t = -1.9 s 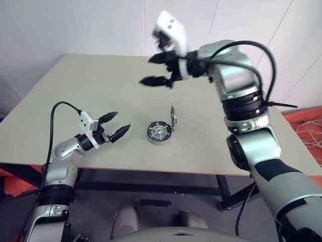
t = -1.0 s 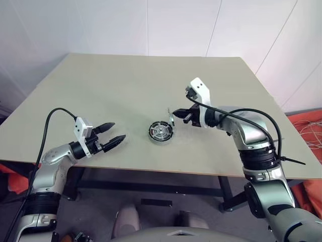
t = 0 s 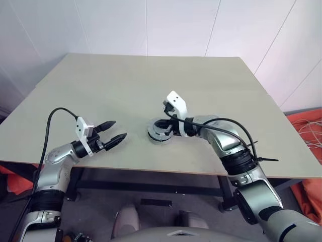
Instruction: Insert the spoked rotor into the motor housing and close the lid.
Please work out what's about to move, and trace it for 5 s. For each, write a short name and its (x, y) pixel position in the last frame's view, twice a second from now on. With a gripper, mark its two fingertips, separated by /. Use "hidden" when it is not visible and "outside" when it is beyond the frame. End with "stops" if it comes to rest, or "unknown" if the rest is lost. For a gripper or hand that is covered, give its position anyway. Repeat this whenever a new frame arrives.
left gripper: (116, 122)/(127, 133) (117, 121)/(128, 133) (117, 120)/(127, 133) (117, 119)/(128, 132) (118, 118)/(128, 131) (118, 118)/(128, 130) (118, 118)/(128, 130) (118, 118)/(128, 130) (127, 117)/(135, 125) (144, 113)/(146, 114) (152, 121)/(153, 123)
right gripper: (155, 122)/(154, 124) (164, 116)/(155, 127) (162, 118)/(154, 134) (161, 120)/(154, 135) stops

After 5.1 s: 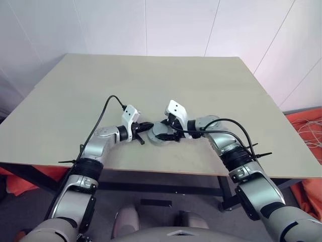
round gray motor housing with hinged lid: (159, 133) (161, 134) (163, 135) (163, 135) (164, 135) (161, 134) (160, 131) (160, 123) (159, 115) (153, 113) (150, 113)
left gripper: (153, 123)/(154, 125) (154, 123)/(155, 125) (156, 123)/(157, 125) (157, 124)/(158, 126) (158, 124)/(159, 126) (152, 117)/(152, 119) (139, 106)/(139, 108) (126, 103)/(128, 109) (127, 102)/(132, 114) (137, 106)/(141, 120) (142, 108)/(143, 119)
right gripper: (160, 122)/(155, 136) (161, 122)/(154, 139) (175, 109)/(167, 122) (176, 119)/(173, 127) (170, 131)/(174, 138) (170, 132)/(172, 136) (170, 129)/(172, 133) (171, 122)/(172, 127) (170, 115)/(172, 120) (165, 113)/(167, 118) (162, 112)/(164, 117)

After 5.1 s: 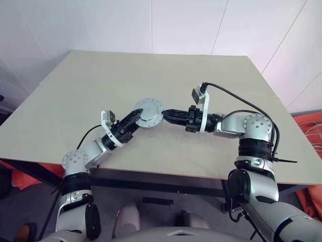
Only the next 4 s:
round gray motor housing with hinged lid: (149, 113) (149, 113) (132, 104) (109, 91) (98, 95) (98, 104) (101, 109) (103, 110) (105, 110)
left gripper: (143, 108)/(142, 119) (143, 108)/(142, 119) (126, 99)/(127, 109) (104, 87)/(106, 96) (93, 91)/(96, 100) (93, 99)/(97, 107) (96, 103)/(103, 109) (100, 104)/(116, 107) (111, 103)/(131, 106)
right gripper: (162, 112)/(163, 117) (160, 112)/(163, 117) (163, 114)/(168, 121) (169, 116)/(175, 123) (170, 116)/(177, 123) (170, 115)/(177, 122) (171, 115)/(176, 121) (175, 116)/(176, 120) (187, 112)/(177, 118)

